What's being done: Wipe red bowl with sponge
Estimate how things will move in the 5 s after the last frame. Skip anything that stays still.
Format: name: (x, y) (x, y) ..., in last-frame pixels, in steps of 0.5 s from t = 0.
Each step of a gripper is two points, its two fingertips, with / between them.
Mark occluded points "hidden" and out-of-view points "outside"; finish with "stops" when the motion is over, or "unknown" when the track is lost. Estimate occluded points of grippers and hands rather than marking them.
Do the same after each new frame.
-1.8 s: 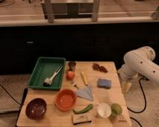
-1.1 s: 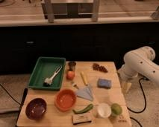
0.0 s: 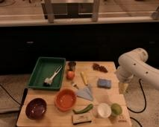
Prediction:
robot's right gripper: (121, 93)/(116, 76) (119, 94)/(113, 77) (116, 93)/(109, 77) (115, 93)/(108, 77) (114, 92)/(106, 77) (114, 91)/(106, 77) (115, 90)/(106, 76) (115, 89)/(106, 76) (115, 89)/(105, 76) (115, 89)/(105, 76) (115, 89)/(104, 77)

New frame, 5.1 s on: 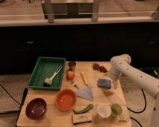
blue sponge: (104, 84) (104, 84) (104, 84) (104, 84) (104, 84) (104, 84) (104, 84) (103, 85) (102, 85) (101, 86) (100, 87)
robot's right gripper: (115, 89)/(104, 78) (115, 90)/(104, 79) (116, 90)/(104, 80) (114, 91)/(103, 79) (111, 91)/(102, 78) (108, 91)/(102, 82) (105, 87)/(104, 85) (105, 82)/(104, 81) (106, 79)/(106, 78) stops

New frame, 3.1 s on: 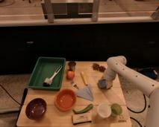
blue sponge: (104, 84) (103, 85) (102, 85) (101, 86) (100, 87) (99, 87) (97, 88) (96, 89) (95, 90) (94, 90) (93, 91)
robot's right gripper: (105, 85)/(104, 84) (105, 81)/(104, 80) (107, 79)/(106, 78) (108, 79)/(107, 78) (107, 79)/(106, 79) (105, 81)/(104, 80) (102, 82)/(101, 82) (98, 84)/(97, 84) (95, 86)/(94, 86) (94, 88)/(93, 88) (92, 90)/(91, 90)

